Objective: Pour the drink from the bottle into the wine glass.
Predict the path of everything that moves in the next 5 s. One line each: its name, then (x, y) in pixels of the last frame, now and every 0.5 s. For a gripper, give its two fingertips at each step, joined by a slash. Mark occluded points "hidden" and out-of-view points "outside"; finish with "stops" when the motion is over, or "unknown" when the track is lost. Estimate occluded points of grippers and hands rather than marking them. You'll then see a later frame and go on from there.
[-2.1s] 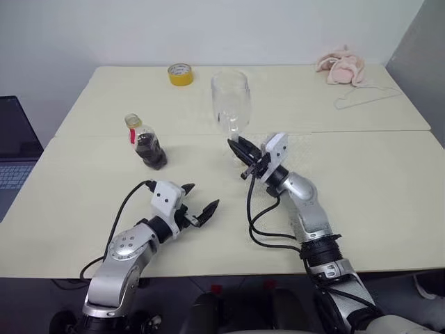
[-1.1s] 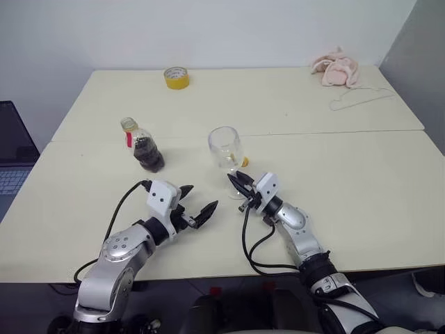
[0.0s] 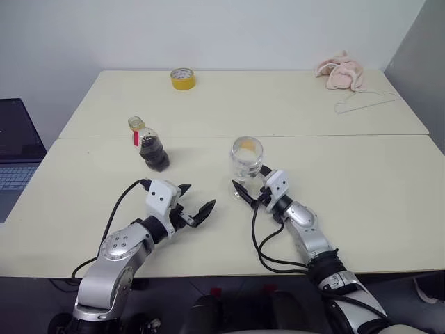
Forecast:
plastic cola bottle: (149, 145) (149, 145) (149, 145) (149, 145) (152, 144) (156, 143) (156, 143) (156, 142) (157, 141) (169, 135) (196, 120)
left gripper: (191, 184)/(216, 200) (191, 184)/(216, 199) (176, 185)/(201, 198) (157, 185)/(183, 197) (138, 176)/(167, 182) (133, 159)/(163, 163) (141, 147)/(172, 153) (147, 143)/(175, 149) (149, 141)/(170, 147) (160, 135)/(180, 141) (186, 120)/(205, 129)
right gripper: (232, 180)/(253, 162) (240, 184)/(259, 165) (277, 193)/(292, 169) (322, 197)/(333, 169) (335, 169)/(342, 131) (327, 159)/(329, 112) (324, 160)/(327, 113) (320, 162)/(324, 116) (315, 162)/(320, 117) (317, 163)/(324, 119) (324, 167)/(335, 123)

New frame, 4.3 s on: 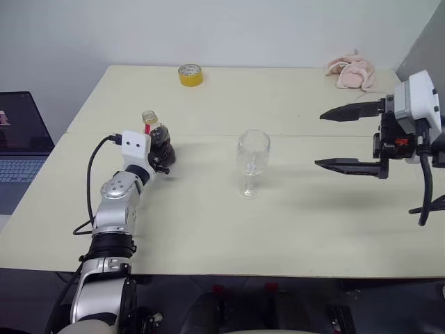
plastic cola bottle: (159, 141) (185, 126) (211, 111) (229, 104) (229, 105) (230, 106) (231, 107) (229, 109) (228, 106) (227, 104) (226, 102)
left gripper: (150, 141)/(170, 146) (176, 126)/(195, 134) (202, 111)/(220, 122) (219, 102)/(235, 115) (221, 99)/(233, 115) (224, 96)/(230, 115) (226, 95)/(228, 116) (227, 96)/(226, 117) (229, 94)/(224, 114) (229, 92)/(222, 112) (229, 90)/(222, 110)
right gripper: (314, 162)/(319, 118) (322, 165)/(331, 122) (329, 169)/(342, 126) (335, 171)/(350, 129) stops

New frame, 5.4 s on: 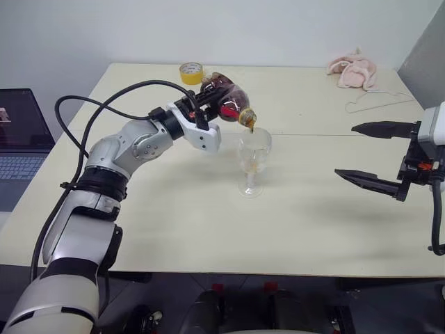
plastic cola bottle: (227, 99) (226, 99) (225, 98) (224, 98) (222, 97) (220, 96) (220, 93) (207, 94) (163, 118) (140, 136) (136, 141)
left gripper: (229, 88)/(222, 109) (228, 89)/(221, 108) (228, 89)/(220, 107) (227, 88)/(218, 107) (224, 88)/(216, 106) (223, 86)/(215, 105) (218, 83)/(215, 102) (197, 86)/(209, 103) (154, 118)/(172, 125) (131, 136)/(153, 138) (125, 139)/(154, 140)
right gripper: (334, 170)/(351, 129) (335, 170)/(352, 129) (334, 169)/(351, 128) (334, 169)/(351, 128) (333, 170)/(350, 129) (331, 171)/(348, 130) (330, 172)/(347, 131) (328, 171)/(345, 130) (319, 167)/(332, 126) (311, 165)/(322, 125) (309, 165)/(319, 125)

